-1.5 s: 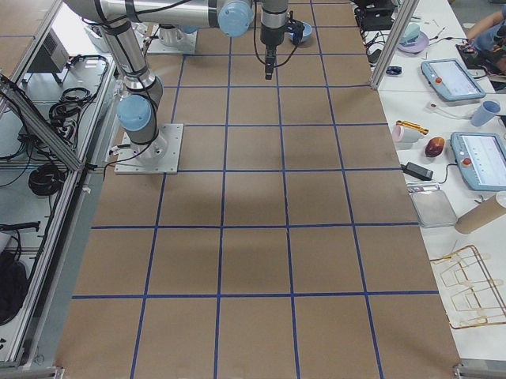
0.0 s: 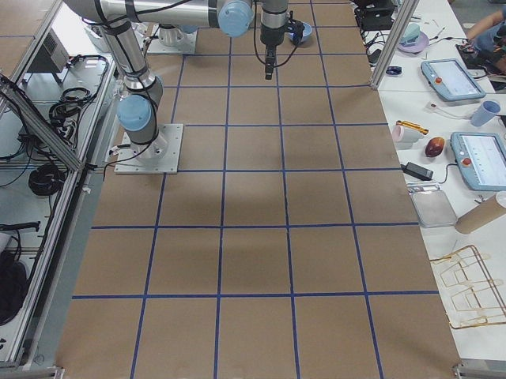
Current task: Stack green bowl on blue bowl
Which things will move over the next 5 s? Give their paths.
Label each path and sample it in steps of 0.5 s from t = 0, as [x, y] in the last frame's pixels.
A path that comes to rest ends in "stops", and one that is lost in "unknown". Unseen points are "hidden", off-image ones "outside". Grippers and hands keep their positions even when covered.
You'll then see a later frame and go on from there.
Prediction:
green bowl: hidden hidden hidden hidden hidden [294, 1] [297, 6] [302, 14] [304, 21] [302, 23] [301, 24]

